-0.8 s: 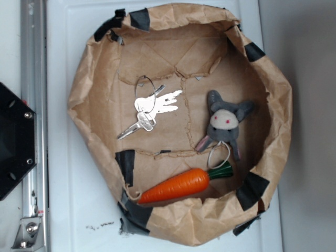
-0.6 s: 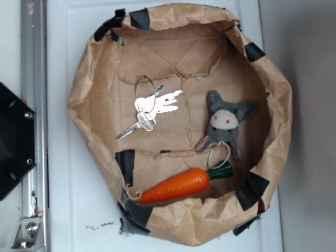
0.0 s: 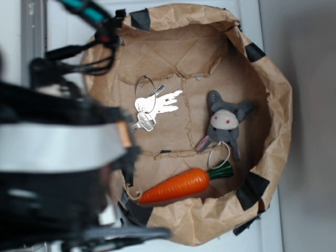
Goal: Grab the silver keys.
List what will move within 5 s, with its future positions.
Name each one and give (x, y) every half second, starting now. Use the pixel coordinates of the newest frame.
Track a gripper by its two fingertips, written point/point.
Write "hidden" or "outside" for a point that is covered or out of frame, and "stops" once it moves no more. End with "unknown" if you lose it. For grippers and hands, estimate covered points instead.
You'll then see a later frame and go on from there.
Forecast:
black robot gripper: (100, 129)/(105, 213) (124, 120)/(144, 193) (129, 108)/(186, 140) (129, 96)/(200, 108) (139, 97)/(207, 108) (136, 95)/(204, 108) (124, 86)/(190, 98) (117, 76)/(183, 87) (117, 78)/(179, 87) (117, 80)/(174, 88) (123, 93)/(176, 100)

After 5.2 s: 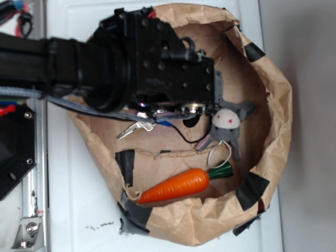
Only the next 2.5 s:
silver keys on a ring: (151, 108) (151, 108) (149, 109) (150, 114) (153, 117) (165, 107)
black robot gripper: (126, 99)/(177, 106) (128, 104)/(174, 110) (144, 109)/(162, 112) (149, 111)/(158, 112) (154, 112)/(161, 113) (162, 110)/(171, 111)

